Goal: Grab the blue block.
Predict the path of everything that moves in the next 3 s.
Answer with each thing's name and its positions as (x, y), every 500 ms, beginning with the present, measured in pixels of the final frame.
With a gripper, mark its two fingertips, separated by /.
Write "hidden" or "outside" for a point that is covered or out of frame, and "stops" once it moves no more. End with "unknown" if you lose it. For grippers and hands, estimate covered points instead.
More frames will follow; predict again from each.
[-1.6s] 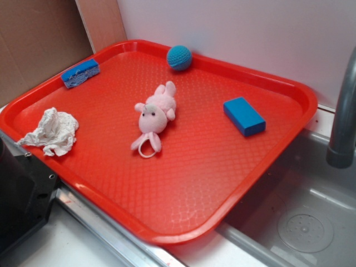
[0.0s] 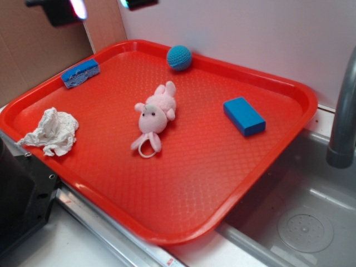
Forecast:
blue rectangular block: (244, 116) (244, 116) (244, 116) (244, 117) (245, 115) (248, 111) (234, 93)
robot's right gripper: (85, 27)/(143, 12) (154, 69)/(208, 50) (198, 100)/(244, 81) (216, 122)/(259, 107) (224, 133)/(266, 119) (240, 130)/(265, 122) (224, 112)/(251, 111)

